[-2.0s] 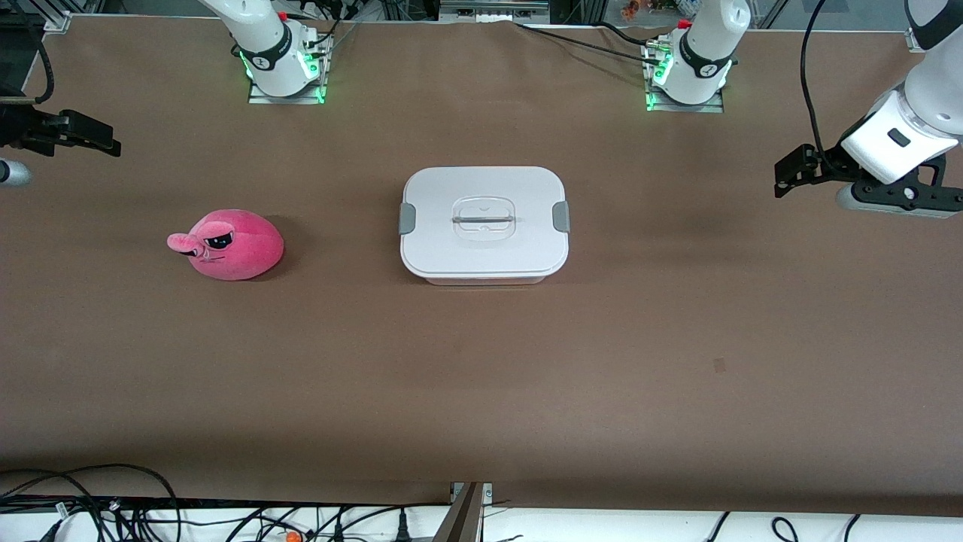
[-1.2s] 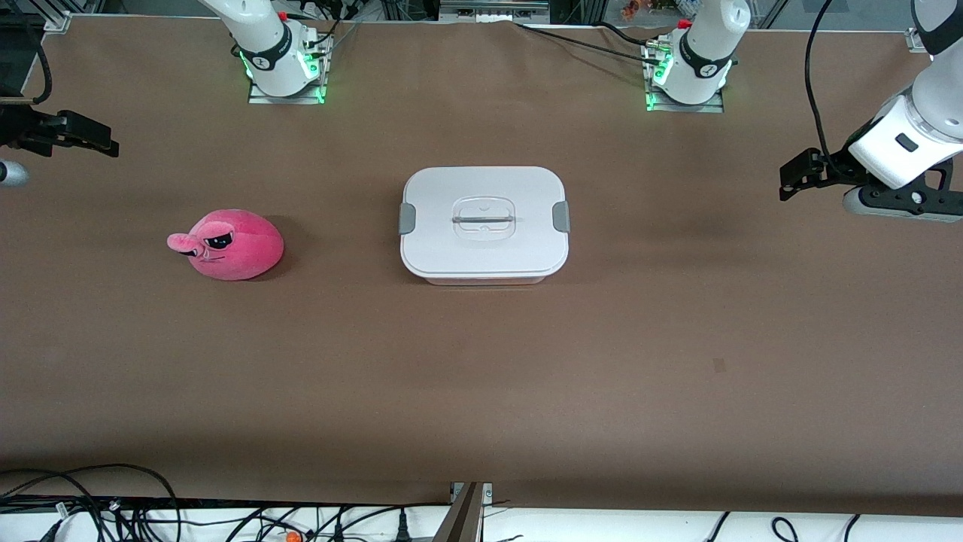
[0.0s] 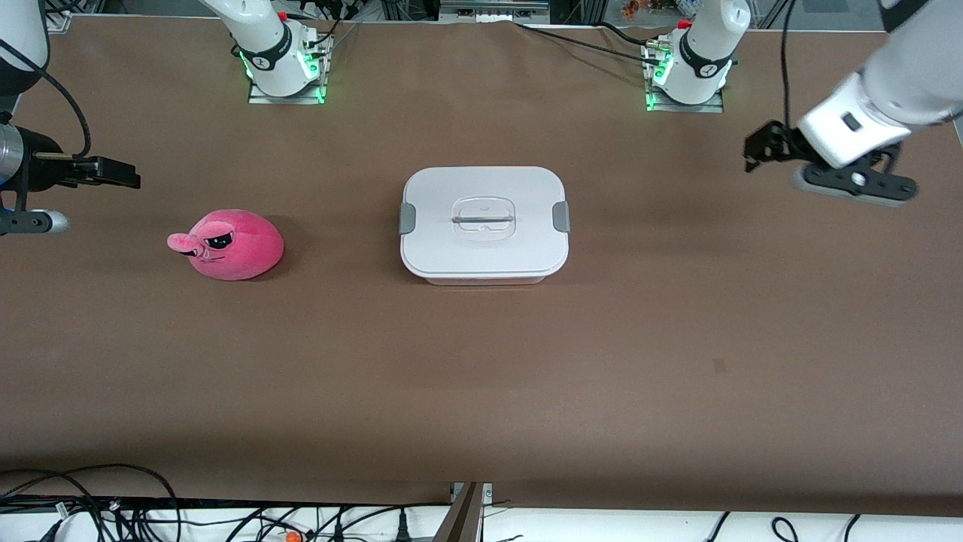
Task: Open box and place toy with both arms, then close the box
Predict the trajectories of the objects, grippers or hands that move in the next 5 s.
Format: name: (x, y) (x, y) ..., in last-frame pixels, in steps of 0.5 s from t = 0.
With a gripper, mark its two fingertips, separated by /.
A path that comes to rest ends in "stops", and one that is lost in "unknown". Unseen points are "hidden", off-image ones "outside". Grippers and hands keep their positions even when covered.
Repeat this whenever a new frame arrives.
pink plush toy: (230, 244) (230, 244) (230, 244) (230, 244) (233, 246) (243, 251) (255, 252) (279, 242) (303, 232) (377, 200) (414, 195)
white box lid with grey clips: (484, 221) (484, 221) (484, 221) (484, 221) (484, 221) (484, 221) (509, 224) (597, 234) (684, 244) (734, 252) (744, 254)
robot's left gripper: (747, 165)/(806, 177) (657, 137)/(705, 169) (547, 196)/(571, 238) (502, 197)/(515, 240) (472, 184)/(478, 225) (479, 205)/(481, 219) (480, 210)/(481, 214) (515, 184)/(516, 187) (661, 223)/(663, 227) (751, 247)/(752, 251) (744, 246)/(745, 250)
robot's right gripper: (78, 181)/(135, 183) (95, 212)/(149, 207) (142, 223)/(187, 214) (170, 211)/(211, 202) (181, 234)/(223, 224) (206, 251)/(238, 241) (226, 255)/(236, 252) (229, 258)/(231, 257) (245, 244)/(247, 243) (363, 203)/(364, 202) (405, 203)/(406, 202)

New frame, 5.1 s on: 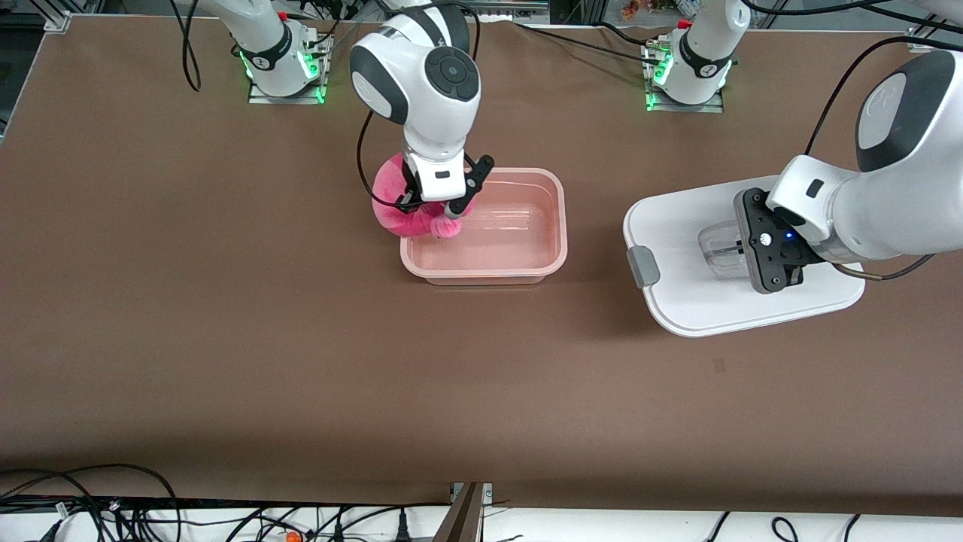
pink plush toy: (418, 197) (445, 208) (465, 235) (465, 235) (465, 235) hidden hidden hidden hidden hidden hidden
white box lid with grey clips: (743, 254) (743, 254) (737, 253) (692, 241) (548, 213) (489, 224) stops
robot's left gripper: (744, 246)/(745, 250) (744, 246)/(745, 250) (744, 246)/(745, 250) (695, 231)/(695, 235) (539, 203)/(539, 207) (486, 219)/(486, 222) stops
robot's right gripper: (412, 208)/(415, 205) (440, 203)/(469, 184) (392, 199)/(440, 181) (234, 216)/(295, 211) (117, 213)/(180, 214) (102, 192)/(163, 192) (72, 148)/(135, 146) (74, 131)/(137, 130) (76, 137)/(138, 136) stops

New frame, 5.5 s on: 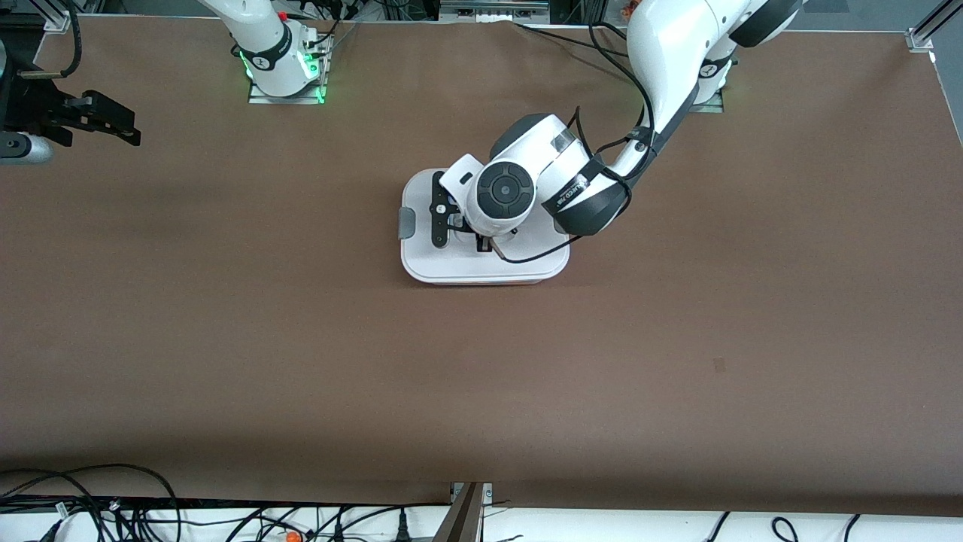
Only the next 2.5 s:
robot's left gripper: (481, 220)/(481, 223) (482, 219)/(482, 222) (490, 205)/(491, 235) (526, 168)/(548, 215) (626, 161)/(665, 205) (717, 192)/(772, 220)

